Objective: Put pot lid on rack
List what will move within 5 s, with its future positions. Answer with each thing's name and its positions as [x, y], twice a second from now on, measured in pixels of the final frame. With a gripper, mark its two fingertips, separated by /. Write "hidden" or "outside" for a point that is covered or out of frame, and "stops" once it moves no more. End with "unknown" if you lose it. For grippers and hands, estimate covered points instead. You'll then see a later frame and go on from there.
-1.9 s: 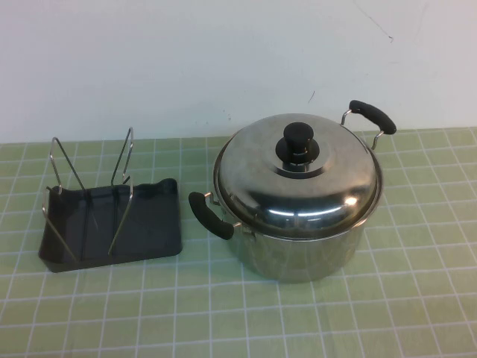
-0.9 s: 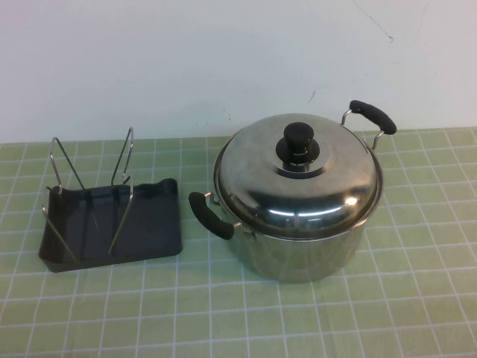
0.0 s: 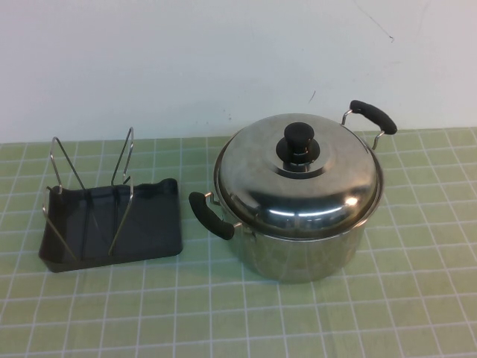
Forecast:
steel pot lid with black knob: [297, 174] [297, 174] [297, 174] [297, 174] [297, 174] [297, 174] [297, 157] [267, 107] [125, 184] [64, 207] [22, 152]
robot's left gripper: outside outside outside outside outside outside outside [34, 208]/[12, 179] [44, 214]/[20, 185] [37, 204]/[30, 197] outside
robot's right gripper: outside outside outside outside [309, 109]/[313, 105] [274, 139]/[309, 112] [281, 138]/[301, 122] [268, 41]/[295, 10] [89, 123]/[114, 67] [74, 162]/[97, 106] [73, 123]/outside

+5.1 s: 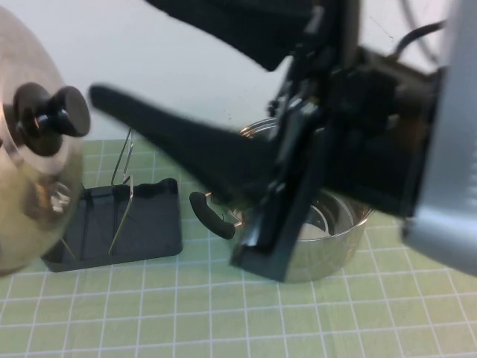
steel pot lid with black knob: [13, 138] [72, 139] [94, 166] [88, 172] stops
robot's left gripper: outside [85, 129]/[97, 126] [115, 153]/[126, 150] [97, 144]/[133, 135] outside/[31, 51] outside outside [85, 307]/[85, 307] [91, 313]/[91, 313] [56, 325]/[56, 325] [12, 343]/[13, 343]
robot's right gripper: [99, 84]/outside [267, 62]/[267, 61] [261, 116]/[261, 116] [262, 116]/[262, 116] [328, 35]/[328, 35] outside outside outside outside stops

